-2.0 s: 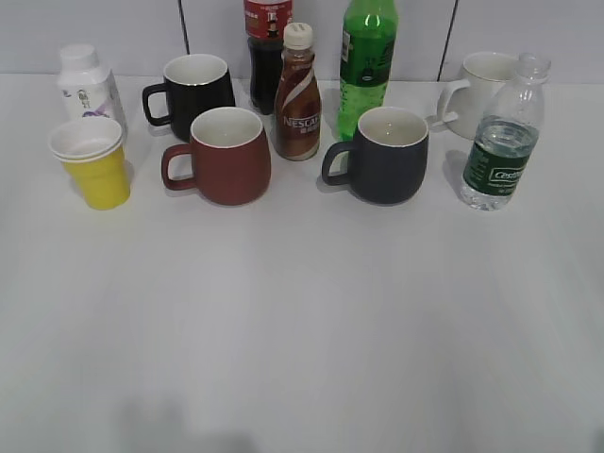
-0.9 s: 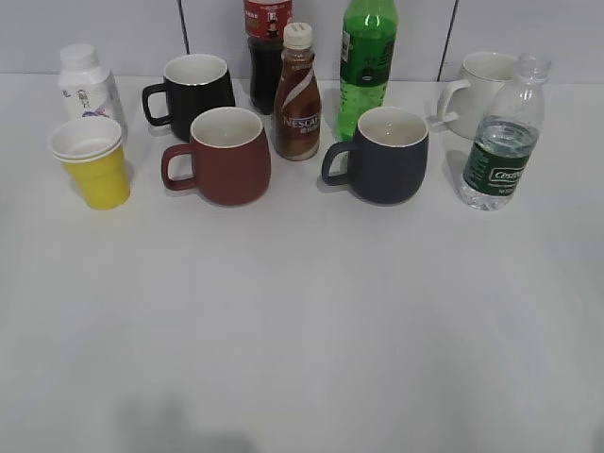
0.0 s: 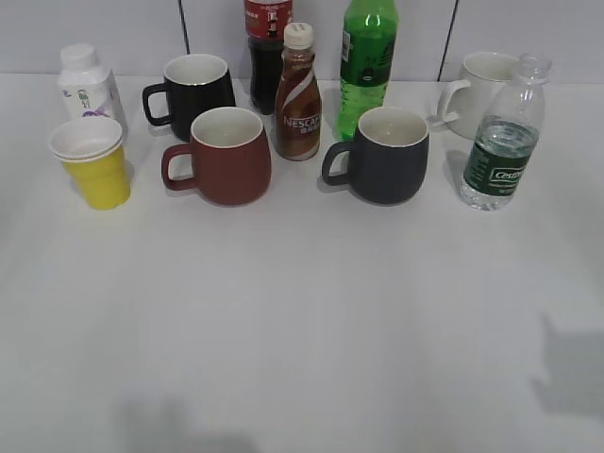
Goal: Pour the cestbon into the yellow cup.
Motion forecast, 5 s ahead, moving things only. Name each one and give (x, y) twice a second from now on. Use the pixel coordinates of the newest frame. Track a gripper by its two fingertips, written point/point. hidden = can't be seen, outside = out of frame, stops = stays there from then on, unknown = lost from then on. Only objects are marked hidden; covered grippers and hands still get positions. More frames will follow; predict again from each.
yellow paper cup: (92, 162) (92, 162) (92, 162) (93, 162) (93, 161) (93, 163) (91, 169) (106, 177) (171, 199) (282, 202) (306, 197)
clear Cestbon water bottle with green label: (503, 138) (503, 138) (503, 138) (503, 137) (504, 137) (504, 137) (505, 136) (505, 134) (498, 133) (461, 118) (438, 93)
robot's left gripper: outside outside outside/(27, 191) (48, 193)/(101, 197) (81, 171)/(129, 174) (97, 173)/(131, 176) (93, 172)/(128, 175) (107, 178)/(141, 186) (182, 212)/(208, 230) (297, 210)/(322, 238) (324, 207)/(348, 236)
robot's right gripper: outside outside (569, 150)/outside (564, 133)/outside (560, 124)/outside (535, 137)/(593, 132) (485, 164)/(543, 157) (463, 142)/(514, 136) (465, 142)/(503, 137) (418, 135)/(449, 104) (388, 99)/(414, 56)

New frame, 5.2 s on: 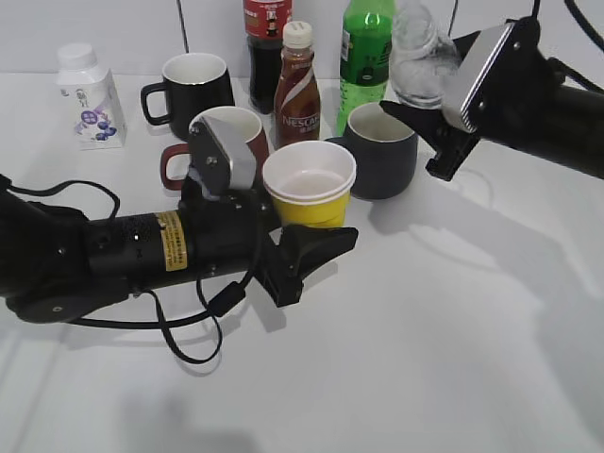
yellow paper cup: (311, 196) (329, 193) (347, 189) (358, 184) (358, 188) (354, 195) (356, 202) stops
clear Cestbon water bottle with green label: (431, 85) (433, 88) (435, 92) stops
robot's left gripper: (324, 209)/(348, 237) (337, 208)/(360, 236) (360, 208)/(385, 238) (361, 193)/(386, 223) (360, 201)/(384, 233) (356, 211)/(379, 243) (357, 217)/(379, 250) stops
robot's right gripper: (388, 101)/(413, 57) (391, 106)/(408, 57) (394, 106)/(405, 56) (396, 105)/(405, 55) (398, 103)/(405, 54) (399, 102)/(404, 54) (402, 99)/(406, 52) stops

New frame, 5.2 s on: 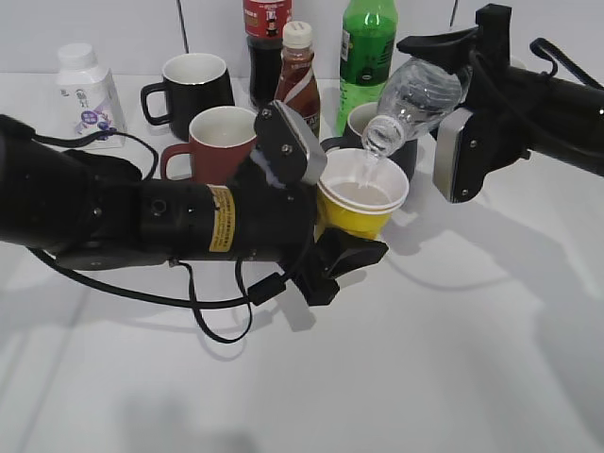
yellow paper cup: (356, 204) (356, 204) (319, 167) (224, 109) (143, 73) (107, 100) (91, 121) (95, 135) (100, 149) (103, 157) (104, 158)
clear Cestbon water bottle with green label: (436, 93) (437, 87) (448, 78) (481, 82) (511, 88) (526, 102) (532, 109) (527, 110) (522, 110) (499, 126) (500, 130)
robot's left gripper: (356, 218)/(378, 251) (356, 218)/(378, 251) (343, 188)/(368, 215) (266, 133)/(293, 155) (153, 86)/(184, 101) (100, 114)/(130, 123) (108, 139)/(138, 148) (112, 162)/(141, 171) (108, 162)/(145, 173) (96, 169)/(136, 181) (89, 192)/(130, 204)
robot's right gripper: (403, 94)/(405, 48) (401, 94)/(408, 45) (401, 80)/(426, 32) (442, 38)/(483, 14) (481, 108)/(523, 103) (490, 119)/(533, 115) (491, 117)/(535, 113) (491, 117)/(535, 112) (488, 111)/(531, 105) (459, 138)/(497, 130) (463, 153)/(516, 146)

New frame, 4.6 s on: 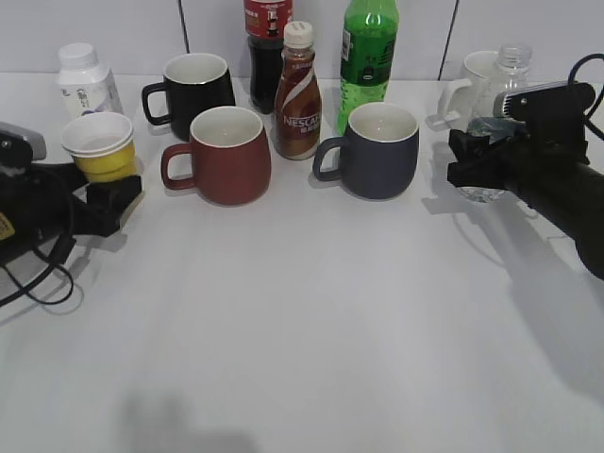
robot's left gripper: (95, 171)/(135, 183) (85, 194)/(127, 206) (67, 214)/(110, 222) (36, 198)/(88, 207) outside outside outside outside outside stops
robot's right gripper: (457, 138)/(496, 130) (463, 158)/(517, 152) (473, 200)/(527, 195) (510, 216)/(566, 210) outside outside outside outside outside stops

